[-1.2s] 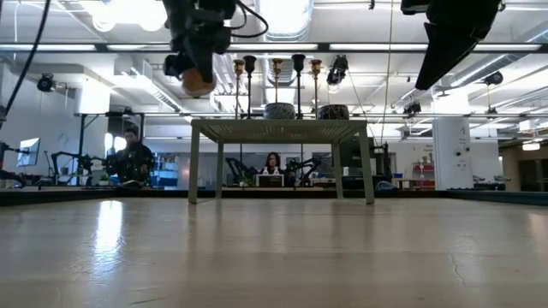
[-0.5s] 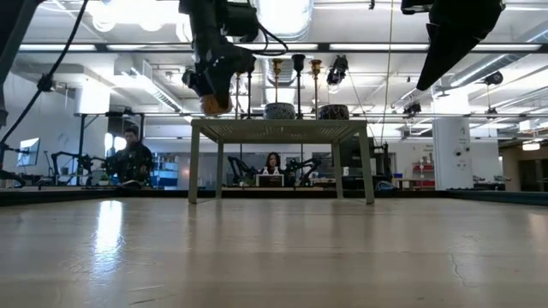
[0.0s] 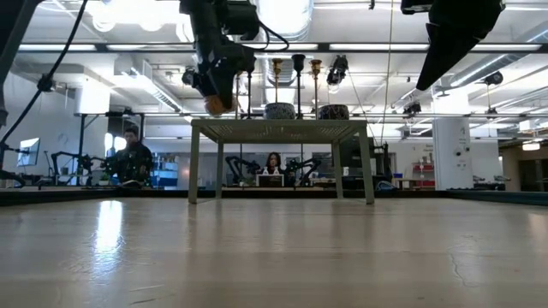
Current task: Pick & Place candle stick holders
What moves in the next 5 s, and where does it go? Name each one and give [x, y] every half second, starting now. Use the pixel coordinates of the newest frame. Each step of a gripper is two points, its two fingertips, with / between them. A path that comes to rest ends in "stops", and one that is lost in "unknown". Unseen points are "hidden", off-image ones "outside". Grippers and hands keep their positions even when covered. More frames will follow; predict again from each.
robot's left gripper: [220, 115]/[228, 109] [216, 124]/[223, 119] [217, 124]/[224, 118] [218, 124]/[226, 116] [218, 120]/[226, 111] [195, 91]/[203, 80] outside [163, 55]/[163, 29] [158, 62]/[157, 60] [142, 98]/[142, 98] [131, 83]/[131, 83]
robot's right gripper: [420, 91]/[422, 90] [420, 91]/[422, 90] [419, 91]/[423, 90] [419, 91]/[423, 90] [420, 91]/[423, 90] [419, 90]/[423, 90] [406, 59]/[408, 68] [444, 74]/[442, 77] [440, 53]/[440, 54] [440, 71]/[440, 72] [453, 40]/[453, 40]

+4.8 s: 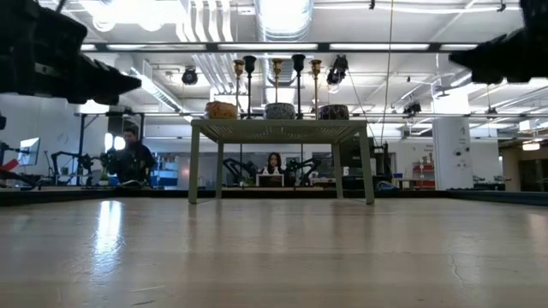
robot's left gripper: [136, 87]/[135, 87] [128, 76]/[127, 76] [126, 80]/[125, 80] stops
robot's right gripper: [449, 65]/[449, 65] [467, 18]/[466, 18] [440, 73]/[440, 74] [421, 100]/[421, 100] [418, 129]/[418, 129] [417, 123]/[416, 123] [424, 80]/[424, 80] [427, 70]/[426, 70] stops

